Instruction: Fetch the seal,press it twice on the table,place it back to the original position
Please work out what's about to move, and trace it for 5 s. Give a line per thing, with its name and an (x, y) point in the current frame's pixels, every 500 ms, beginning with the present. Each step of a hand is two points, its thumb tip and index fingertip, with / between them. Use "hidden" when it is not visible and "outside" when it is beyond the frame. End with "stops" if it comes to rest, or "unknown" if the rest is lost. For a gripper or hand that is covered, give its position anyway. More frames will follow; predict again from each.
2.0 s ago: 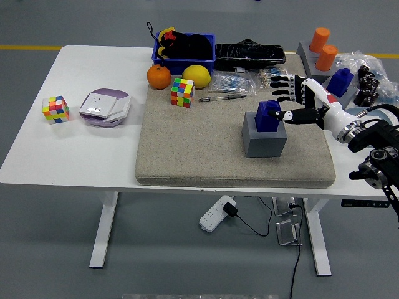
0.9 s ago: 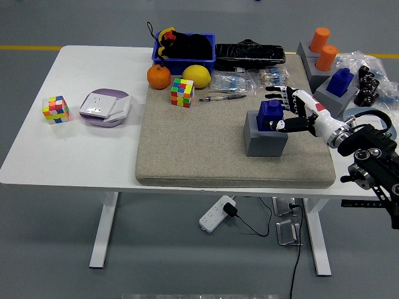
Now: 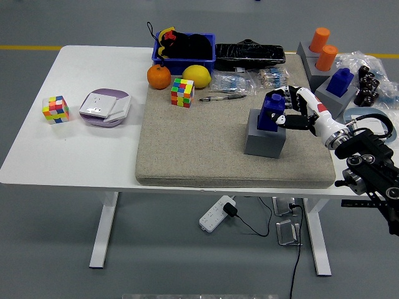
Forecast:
blue block seal: (271, 113) (276, 96) (321, 107) (322, 130) (308, 143) (309, 131) (295, 111) (271, 106) (263, 110) (267, 113) (270, 114)
black and white robot hand: (267, 115)/(267, 95) (274, 100)/(273, 77) (317, 110)/(319, 88) (319, 133)/(320, 112) (304, 145)/(306, 126) (305, 133)/(307, 113) (294, 116)/(293, 93) (270, 111)/(267, 87) (260, 114)/(258, 93) (264, 116)/(261, 95) (267, 115)/(264, 95)

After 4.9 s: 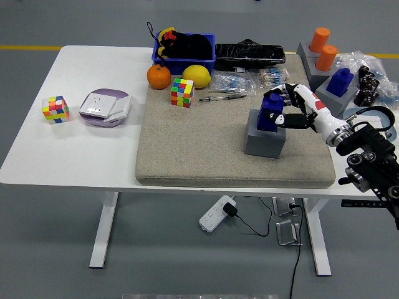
black and white robot hand: (267, 115)/(264, 95) (267, 115)/(265, 96) (266, 117)/(264, 98) (265, 119)/(263, 100) (264, 121)/(262, 99) (263, 125)/(261, 96) (262, 123)/(262, 89) (271, 105)/(278, 68) (319, 69)/(336, 34) (365, 53)/(386, 21) (389, 63)/(398, 34)

